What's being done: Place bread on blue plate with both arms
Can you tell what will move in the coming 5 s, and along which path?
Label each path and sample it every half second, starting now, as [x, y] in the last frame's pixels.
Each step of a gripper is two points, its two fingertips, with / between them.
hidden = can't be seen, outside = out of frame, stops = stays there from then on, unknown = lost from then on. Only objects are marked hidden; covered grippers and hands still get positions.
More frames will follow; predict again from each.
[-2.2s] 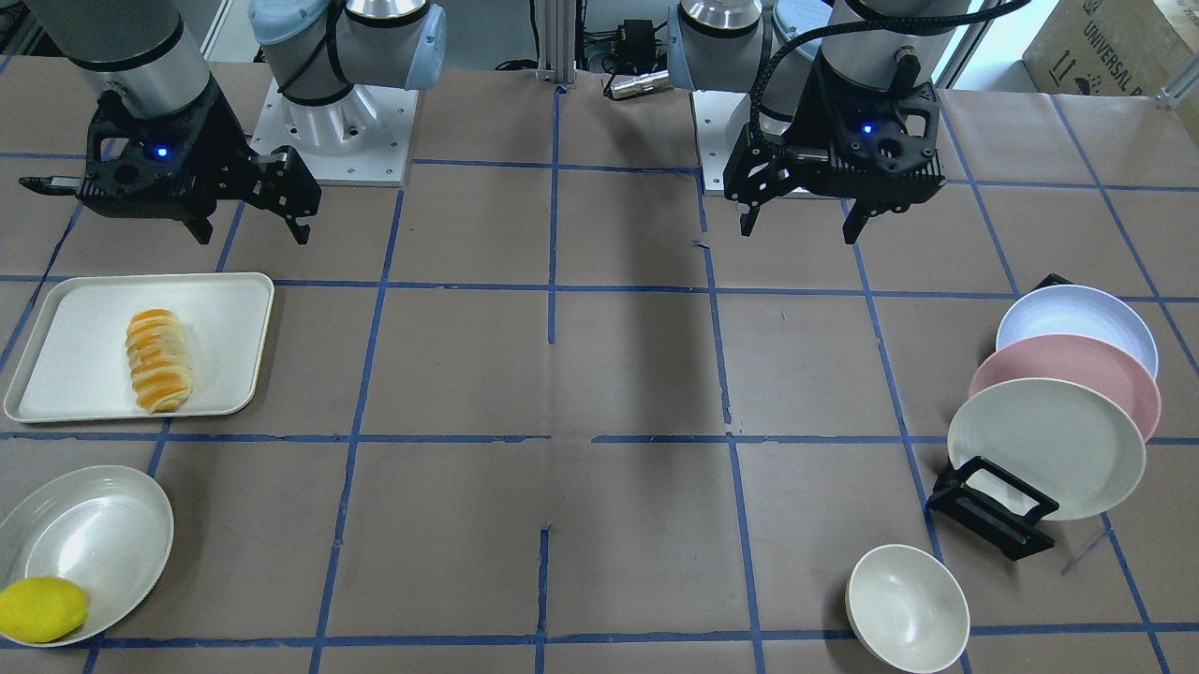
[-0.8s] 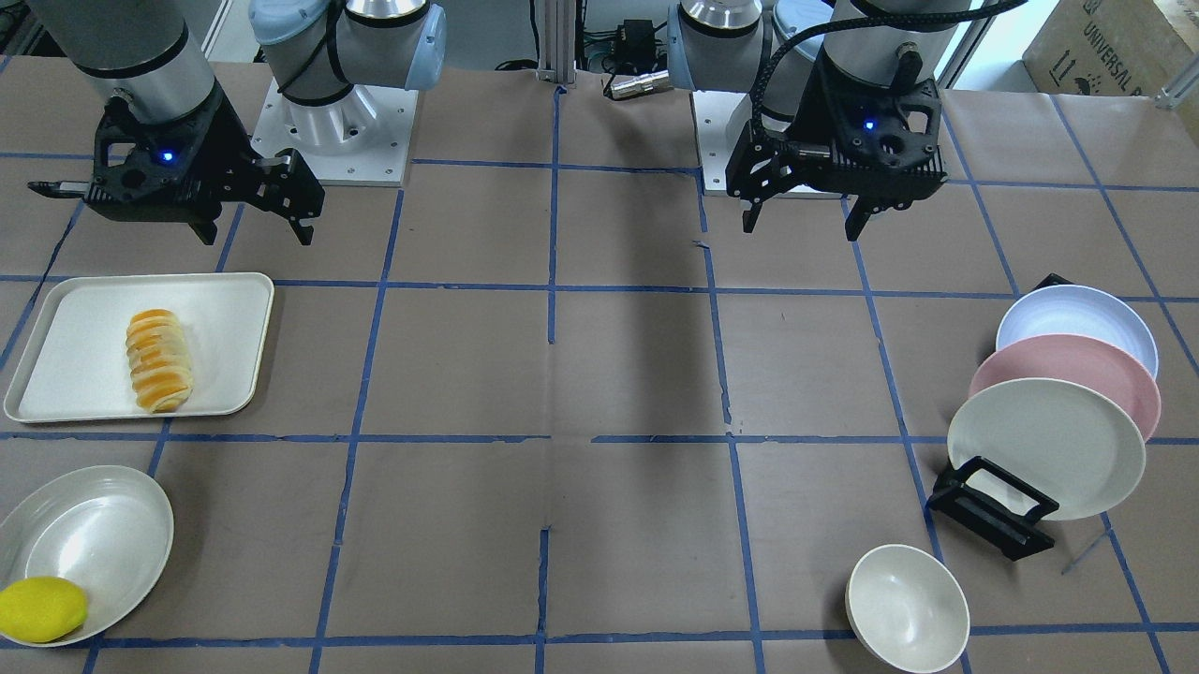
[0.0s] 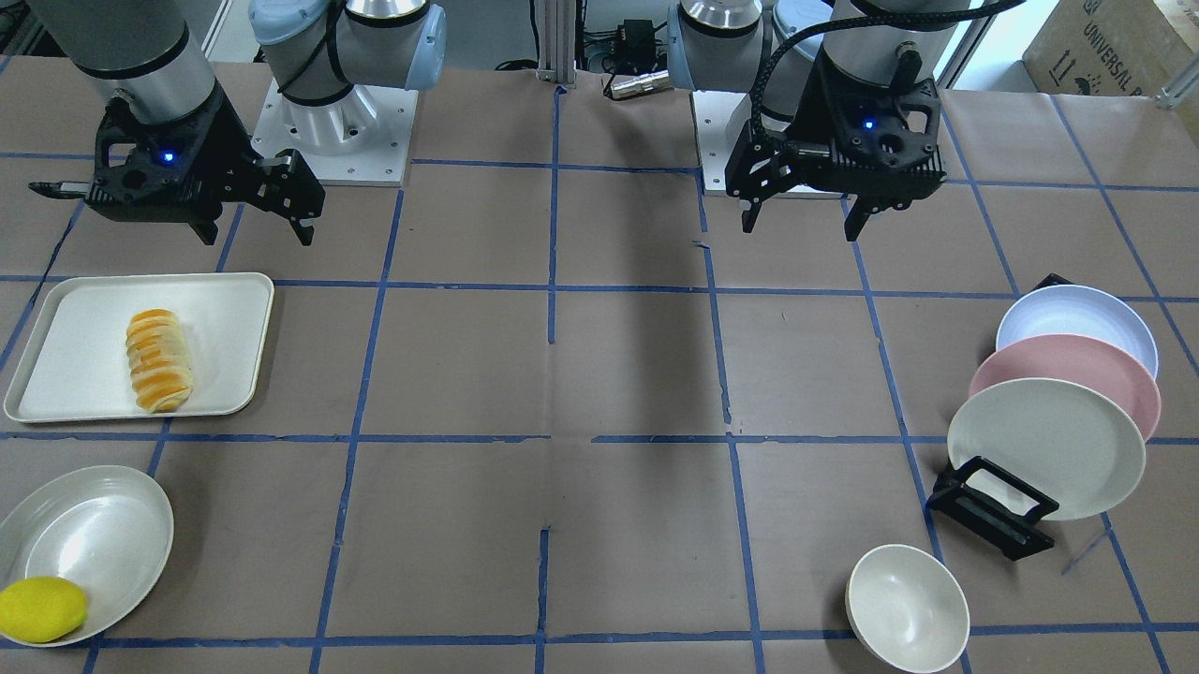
striped bread roll: [159, 359] [159, 359] [159, 359] [159, 359] [159, 359] [159, 359] [159, 359] [141, 359] [122, 359] [101, 358] [126, 293]
robot's left gripper: [842, 236]/[749, 228] [867, 235]/[774, 227] [1024, 242]/[929, 228] [1157, 239]/[1071, 222] outside/[1143, 265] outside/[1179, 321] [1197, 378]/[1160, 354] [1167, 385]/[1133, 362] [1151, 380]/[1123, 361] [1140, 370]/[1126, 361] [1141, 365]/[1139, 364]
robot's right gripper: [307, 240]/[218, 239] [304, 241]/[216, 240] [284, 247]/[195, 255] [196, 263]/[114, 288] [162, 295]/[89, 327] [168, 318]/[97, 350] [173, 342]/[104, 373] [181, 346]/[117, 373] [143, 357]/[128, 362] [106, 352]/[98, 354] [131, 298]/[122, 299]

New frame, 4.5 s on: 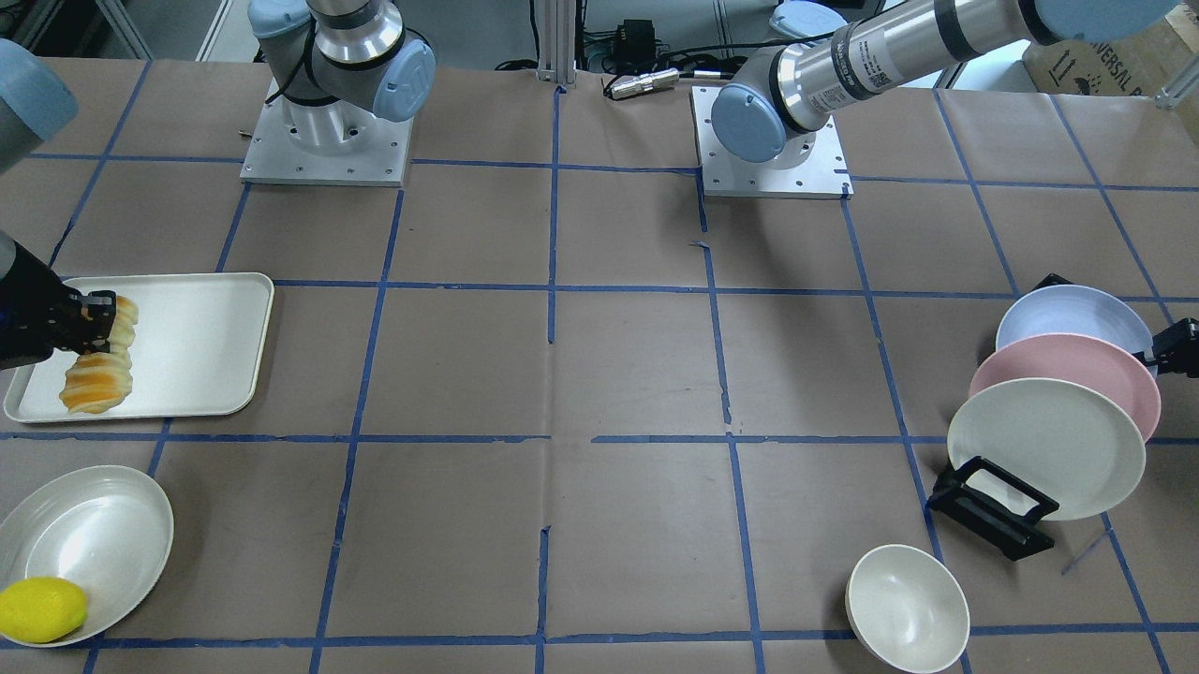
striped bread roll: [99, 358] [128, 289] [155, 226] [170, 220] [186, 215] [201, 210] [210, 211] [218, 211] [241, 237] [267, 266] [292, 295]
blue plate: [1077, 343] [1085, 334] [1091, 324] [1082, 296] [1073, 269] [1052, 247] [869, 301] [687, 354] [627, 372] [586, 385] [545, 397]
robot's left gripper: [1140, 370]/[1127, 361] [1141, 365]/[1140, 363] [1156, 349]/[1154, 348] outside/[1197, 281] outside [1151, 276]/[1147, 274] [977, 334]/[972, 332] [775, 375]/[771, 374] [667, 387]/[663, 386] [628, 394]/[625, 394] [612, 408]/[609, 407]
robot's right gripper: [106, 351]/[98, 353] [131, 294]/[122, 295] [162, 220]/[153, 221] [196, 205]/[188, 207] [204, 207]/[196, 209] [207, 207]/[199, 208] [220, 206]/[211, 207] [225, 208]/[216, 209] [254, 228]/[246, 229] [281, 274]/[273, 275] [294, 290]/[286, 290]

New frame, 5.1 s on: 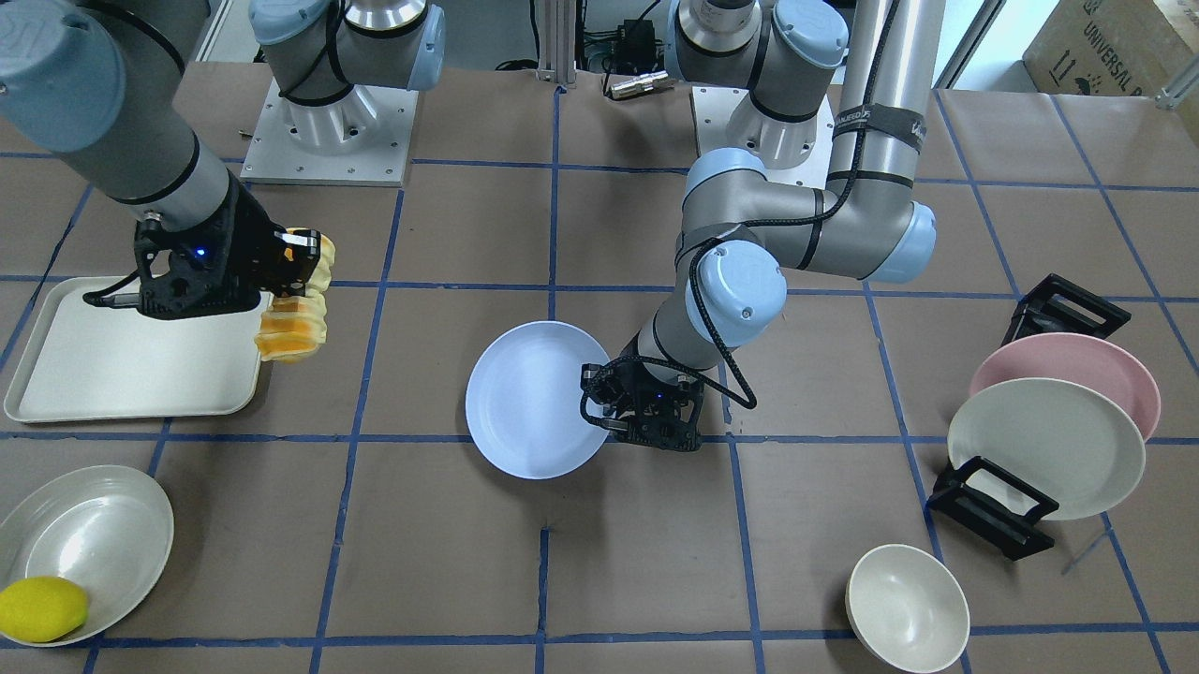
striped bread roll: [296, 300] [346, 342] [421, 375] [499, 407] [545, 433] [549, 450] stops
robot's left gripper: [612, 410]/[609, 409] [645, 421]/[610, 415] [734, 370]/[652, 360] [810, 280]/[719, 271] [842, 273]/[751, 268] [840, 274]/[750, 270] [840, 275]/[749, 271] [840, 273]/[750, 269] stops
robot's right gripper: [301, 294]/[293, 295] [353, 339]/[346, 339] [417, 367]/[410, 367] [514, 392]/[507, 391] [558, 407]/[549, 405] [545, 449]/[498, 443] [494, 437]/[416, 433] [328, 356]/[242, 359] [249, 286]/[164, 287] [246, 283]/[158, 288] [275, 294]/[184, 301]

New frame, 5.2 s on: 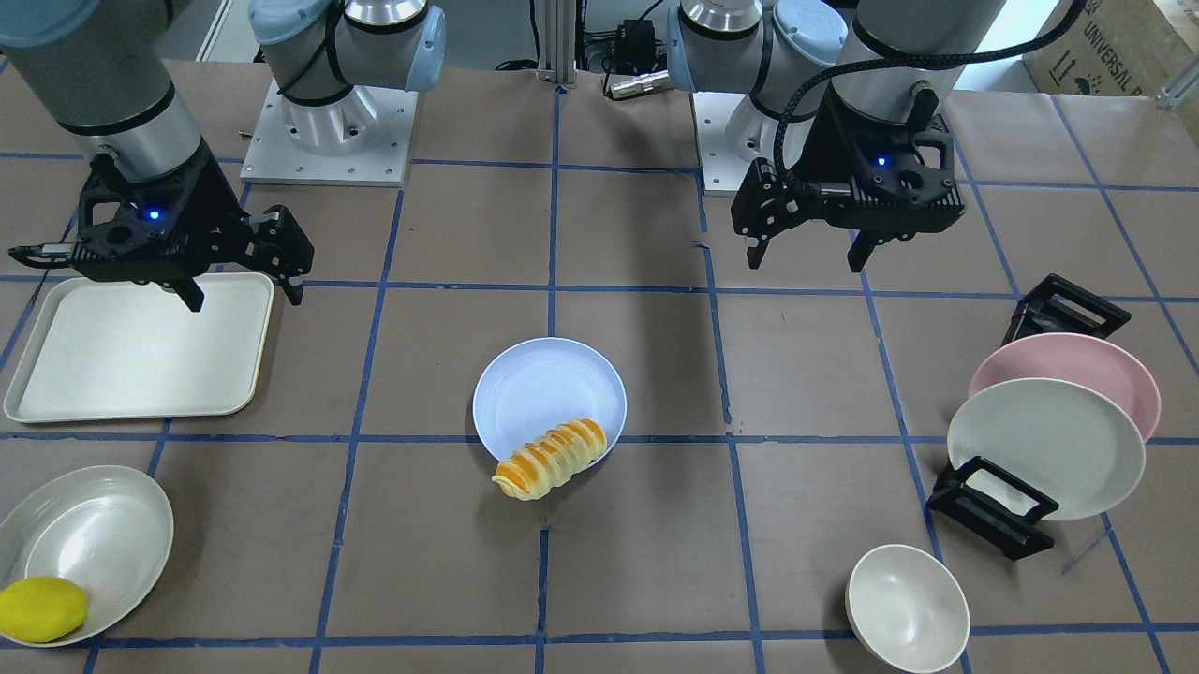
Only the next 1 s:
robot's right gripper: [295, 299]/[204, 304] [316, 299]/[227, 295] [307, 296]/[217, 289]

